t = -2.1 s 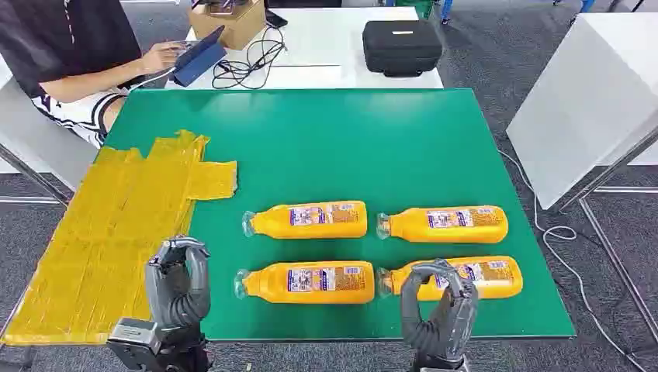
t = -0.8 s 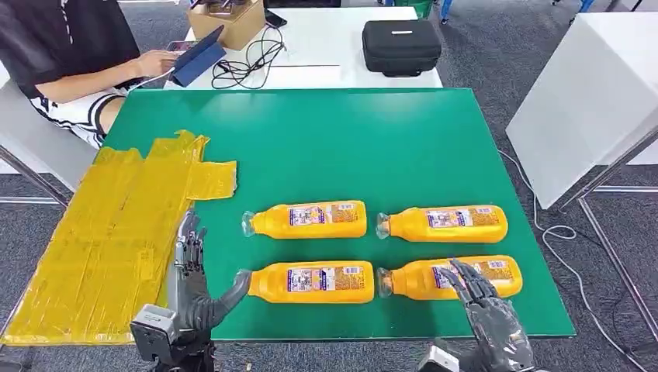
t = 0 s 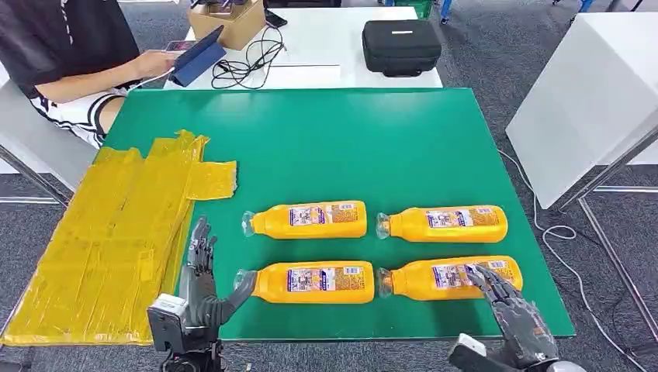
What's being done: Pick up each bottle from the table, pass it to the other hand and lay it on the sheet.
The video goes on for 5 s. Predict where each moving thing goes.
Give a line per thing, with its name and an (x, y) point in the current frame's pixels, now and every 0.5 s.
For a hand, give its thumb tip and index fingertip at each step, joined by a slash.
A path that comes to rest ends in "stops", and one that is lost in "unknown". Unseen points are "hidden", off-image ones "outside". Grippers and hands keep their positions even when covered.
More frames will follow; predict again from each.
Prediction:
orange bottle: (452, 278) (452, 278) (452, 278) (451, 276) (449, 273) (447, 270) (419, 271) (399, 278) (399, 279) (398, 266) (382, 264)
orange bottle: (307, 283) (307, 283) (307, 283) (307, 283) (307, 283) (307, 283) (283, 285) (263, 289) stops
orange bottle: (445, 224) (445, 224) (445, 224) (445, 224) (445, 224) (445, 224) (433, 219) (431, 221) stops
left robot hand: (252, 274)/(203, 218) (256, 271)/(209, 218) (259, 273)/(214, 221) (261, 273)/(217, 221) (263, 273)/(220, 221) (265, 273)/(223, 221) (267, 272)/(224, 222) (272, 269)/(230, 220) (273, 263)/(230, 218) (270, 262)/(226, 218) (267, 270)/(223, 225)
right robot hand: (468, 344)/(467, 268) (483, 338)/(492, 275) (501, 325)/(522, 256) (492, 313)/(509, 250) (484, 301)/(496, 244) (475, 290)/(482, 237) (446, 290)/(445, 237) (427, 297)/(421, 244) (428, 295)/(420, 249) (423, 283)/(422, 241) (410, 288)/(413, 245)
human hand: (173, 56)/(182, 53) (173, 56)/(183, 53) (173, 56)/(183, 53) (173, 56)/(183, 53) (173, 56)/(183, 53) (173, 56)/(183, 53) (174, 57)/(184, 55) (176, 62)/(186, 60) (176, 67)/(187, 65) stops

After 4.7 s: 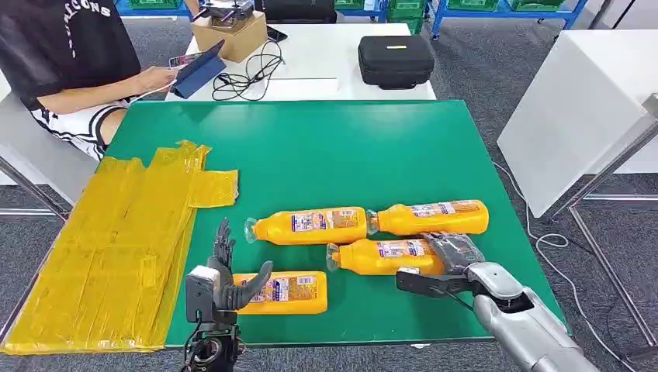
orange bottle: (396, 257) (373, 269) (389, 252) (404, 238) (397, 222) (367, 210) (288, 246) (276, 254) (275, 254) (269, 252) (244, 237)
left robot hand: (269, 263)/(225, 219) (265, 274)/(221, 229) (260, 275)/(215, 228) (253, 272)/(203, 206) (269, 282)/(227, 189) (290, 293)/(262, 185) (298, 282)/(272, 177) (296, 280)/(267, 177) (297, 278)/(279, 202) (294, 273)/(284, 220) (274, 254)/(258, 205)
right robot hand: (418, 276)/(423, 235) (404, 295)/(407, 252) (400, 288)/(417, 241) (398, 276)/(432, 232) (385, 258)/(431, 217) (367, 249)/(399, 193) (322, 283)/(327, 217) (302, 293)/(308, 232) (300, 294)/(304, 233) (302, 295)/(310, 233) (322, 293)/(357, 228)
human hand: (171, 71)/(181, 69) (174, 67)/(183, 66) (172, 64)/(182, 63) (172, 63)/(182, 62) (172, 63)/(182, 62) (172, 63)/(182, 62) (174, 56)/(190, 49) (174, 57)/(186, 54) (169, 51)/(182, 52) stops

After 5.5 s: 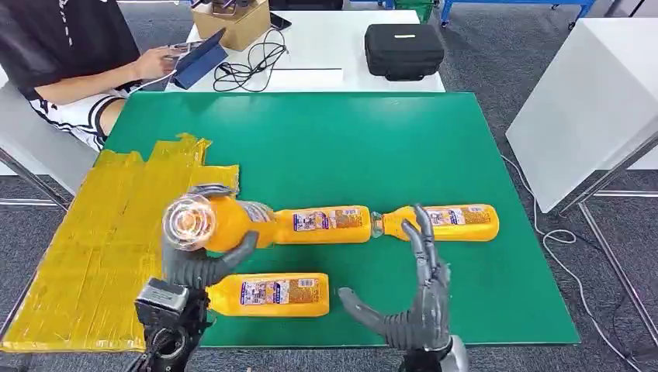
orange bottle: (219, 223) (152, 188) (126, 165) (131, 173) (148, 195) (159, 202) (164, 201) stops
left robot hand: (254, 235)/(231, 190) (190, 207)/(171, 156) (170, 190)/(167, 135) (176, 194)/(181, 147) (187, 218)/(198, 180) (190, 226)/(203, 189) (188, 225)/(199, 188) (200, 224)/(202, 175) (216, 225)/(197, 154) (225, 240)/(188, 151) (236, 263)/(204, 165)
right robot hand: (342, 292)/(405, 222) (351, 306)/(415, 236) (350, 309)/(408, 237) (349, 306)/(404, 233) (348, 303)/(400, 229) (346, 304)/(395, 228) (344, 306)/(390, 230) (345, 306)/(380, 233) (336, 315)/(354, 242) (320, 325)/(327, 249) (322, 312)/(326, 239)
human hand: (170, 49)/(181, 50) (170, 49)/(181, 50) (170, 49)/(181, 51) (172, 49)/(183, 50) (177, 49)/(188, 46) (179, 50)/(190, 46) (179, 50)/(190, 46) (180, 49)/(192, 44) (182, 47)/(193, 41) (182, 48)/(192, 41) (180, 49)/(191, 46)

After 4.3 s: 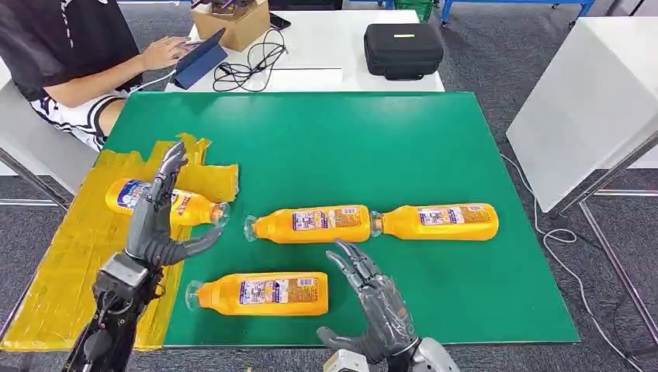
orange bottle: (164, 201) (164, 201) (164, 201) (164, 201) (162, 193) (158, 182) (154, 171) (161, 80) (190, 88) (195, 89) (195, 89)
orange bottle: (261, 294) (261, 294) (261, 294) (261, 294) (260, 291) (258, 288) (257, 285) (257, 264) (258, 264) (258, 265) (262, 255)
left robot hand: (220, 230)/(182, 145) (232, 254)/(197, 159) (243, 265)/(212, 164) (254, 256)/(226, 154) (258, 247)/(231, 147) (261, 239)/(234, 141) (264, 230)/(237, 135) (265, 224)/(239, 130) (267, 221)/(241, 130) (268, 223)/(241, 132) (264, 229)/(236, 137)
right robot hand: (320, 331)/(328, 253) (321, 317)/(327, 243) (318, 308)/(319, 236) (310, 305)/(302, 232) (302, 301)/(293, 236) (294, 298)/(286, 241) (286, 294)/(279, 247) (288, 281)/(283, 240) (289, 281)/(281, 246) (289, 281)/(281, 247) (289, 278)/(290, 243)
human hand: (183, 47)/(192, 39) (181, 49)/(192, 44) (179, 49)/(190, 47) (177, 48)/(187, 45) (162, 76)/(168, 81) (144, 110)/(144, 125) (126, 144)/(121, 170) (182, 109)/(193, 123) (193, 121)/(205, 136) (146, 50)/(153, 52) (84, 2)/(93, 0)

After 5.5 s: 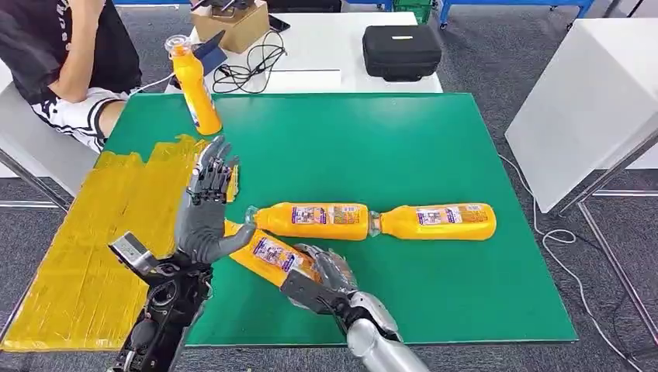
orange bottle: (264, 253) (293, 217) (343, 195) (342, 199) (321, 208) (286, 225) (275, 233) (270, 230) (266, 228) (245, 210) (213, 186)
left robot hand: (253, 226)/(222, 138) (212, 216)/(166, 126) (228, 225)/(184, 134) (288, 255)/(268, 158) (296, 267)/(287, 173) (293, 259)/(300, 166) (288, 252)/(292, 166) (287, 250)/(288, 176) (285, 247)/(283, 185) (270, 233)/(261, 175) (232, 217)/(237, 152)
right robot hand: (291, 280)/(296, 246) (307, 270)/(329, 222) (338, 249)/(376, 205) (338, 255)/(383, 208) (327, 264)/(366, 213) (306, 279)/(335, 221) (293, 284)/(317, 227) (296, 286)/(322, 224) (299, 288)/(327, 222) (315, 290)/(349, 221) (348, 290)/(395, 226)
human hand: (100, 2)/(105, 0) (104, 3)/(109, 0) (98, 2)/(104, 0) (85, 2)/(91, 0) (92, 2)/(98, 0) (125, 13)/(133, 9) (173, 43)/(186, 43) stops

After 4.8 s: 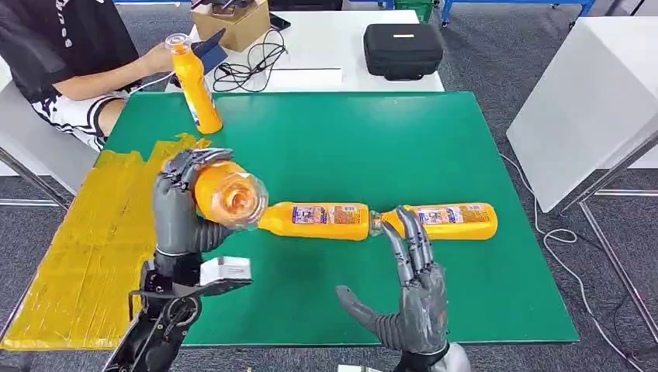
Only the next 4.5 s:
orange bottle: (224, 193) (195, 176) (173, 193) (153, 200) (149, 204) (133, 222) (143, 226) (148, 228) stops
left robot hand: (234, 225)/(230, 153) (228, 206)/(247, 151) (209, 212)/(223, 168) (189, 216)/(196, 170) (185, 219)/(189, 173) (173, 234)/(177, 188) (178, 241)/(172, 195) (182, 243)/(176, 195) (201, 242)/(195, 197) (220, 239)/(222, 197)
right robot hand: (339, 289)/(385, 224) (362, 293)/(410, 230) (394, 289)/(446, 231) (402, 292)/(451, 234) (403, 293)/(451, 233) (396, 289)/(441, 227) (391, 284)/(435, 221) (391, 283)/(435, 218) (397, 279)/(445, 217) (411, 275)/(455, 217)

